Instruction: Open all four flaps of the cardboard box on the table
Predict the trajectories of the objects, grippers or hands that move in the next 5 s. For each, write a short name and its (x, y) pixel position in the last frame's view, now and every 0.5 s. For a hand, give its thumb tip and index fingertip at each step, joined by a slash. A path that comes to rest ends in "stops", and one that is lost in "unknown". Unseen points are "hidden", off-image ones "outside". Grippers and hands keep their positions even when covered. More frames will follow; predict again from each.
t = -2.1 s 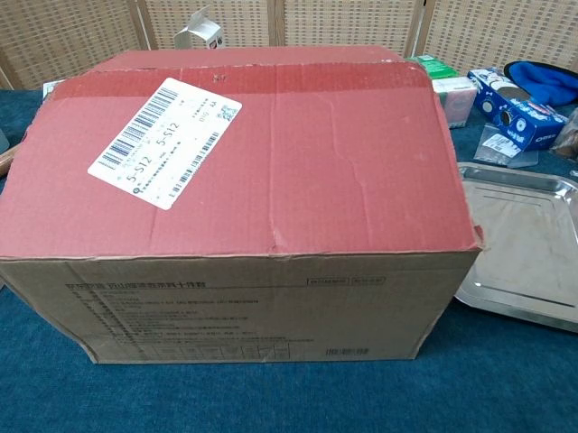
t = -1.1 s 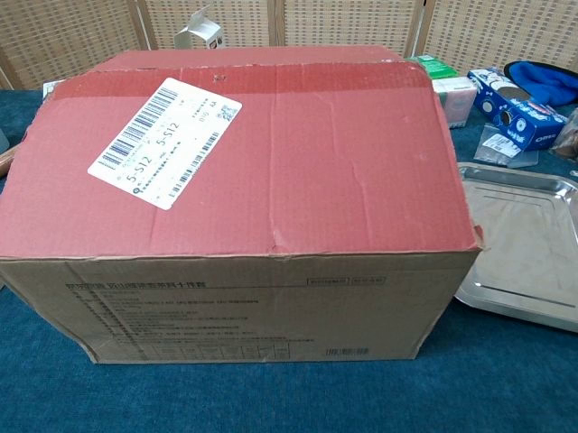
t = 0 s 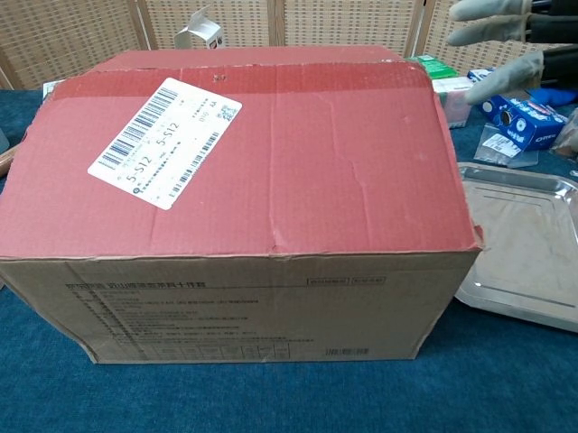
red and brown cardboard box: (242, 204) (242, 203) (238, 201) (230, 197) (225, 192) (232, 189) (250, 188) (248, 213) (240, 247) stops
right robot hand: (576, 155)/(466, 98) (548, 166)/(426, 112) (520, 145)/(420, 97) (455, 111)/(437, 85) (460, 75)/(483, 64) (483, 43)/(524, 39) outside outside (563, 141)/(453, 63) (535, 204)/(430, 135) (499, 146)/(447, 97)

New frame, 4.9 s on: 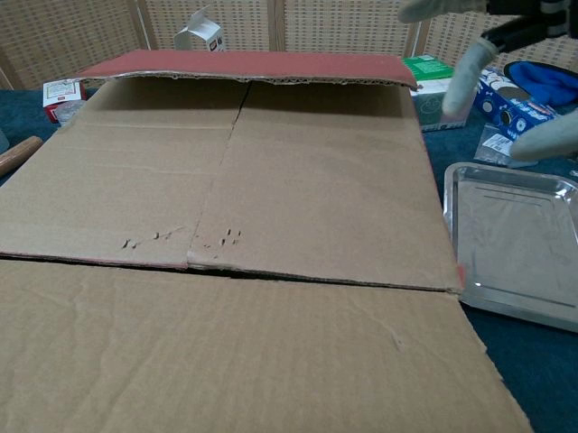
red and brown cardboard box: (240, 247) (240, 247) (239, 238) (239, 231) (239, 229) (240, 231) (240, 235) stops
right robot hand: (513, 152)/(450, 113) (441, 119)/(435, 36) (396, 75)/(406, 7) outside outside outside (353, 25)/(348, 0) (339, 41)/(336, 0) (361, 47)/(360, 0) (452, 32)/(450, 0) (515, 35)/(515, 0)

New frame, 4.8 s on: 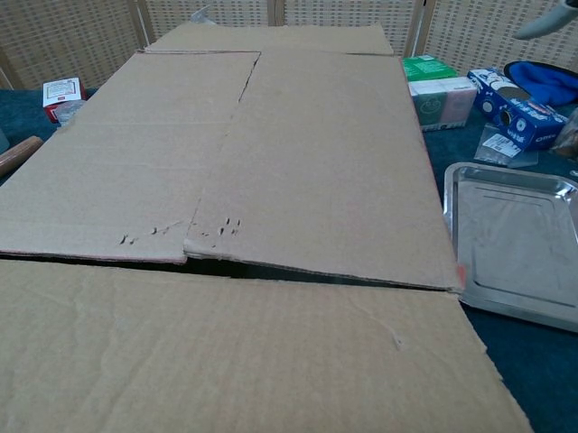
red and brown cardboard box: (240, 236) (240, 236) (240, 236) (240, 236) (240, 236) (243, 237) (253, 240) (253, 240) (253, 240) (253, 238) (269, 231)
left robot hand: outside outside (68, 17)/(163, 0) (131, 53)/(230, 0) (196, 92)/(303, 0) (232, 116)/(341, 0) (247, 122)/(357, 0) (225, 139)/(342, 16) (256, 126)/(365, 5) (293, 86)/(391, 0) (393, 26)/(470, 0)

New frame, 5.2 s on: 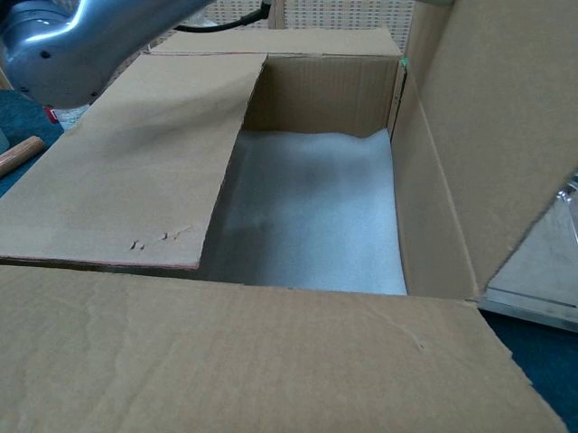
red and brown cardboard box: (279, 227) (281, 228) (277, 241) stops
left robot hand: (449, 2)/(515, 0) (505, 13)/(564, 0) (486, 37)/(544, 0) (396, 32)/(439, 5) (329, 85)/(347, 38) (307, 140)/(329, 98) (309, 170)/(332, 132) (297, 173)/(309, 130) (285, 180)/(298, 143) (275, 180)/(275, 140) (267, 138)/(250, 102)

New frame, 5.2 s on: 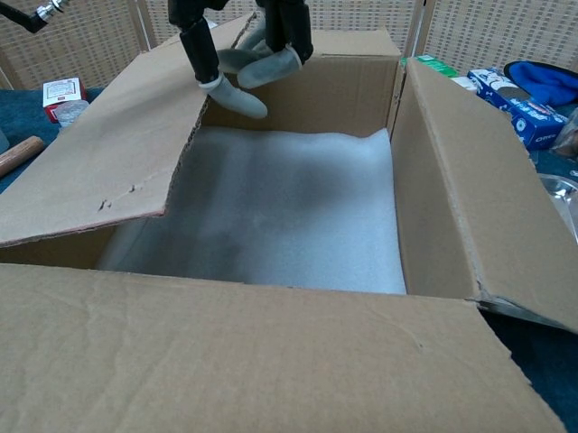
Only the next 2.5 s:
red and brown cardboard box: (277, 239) (272, 232) (269, 229) (268, 229) (268, 229) (270, 233)
left robot hand: (265, 114)/(240, 80) (213, 37)/(181, 22) outside outside outside outside

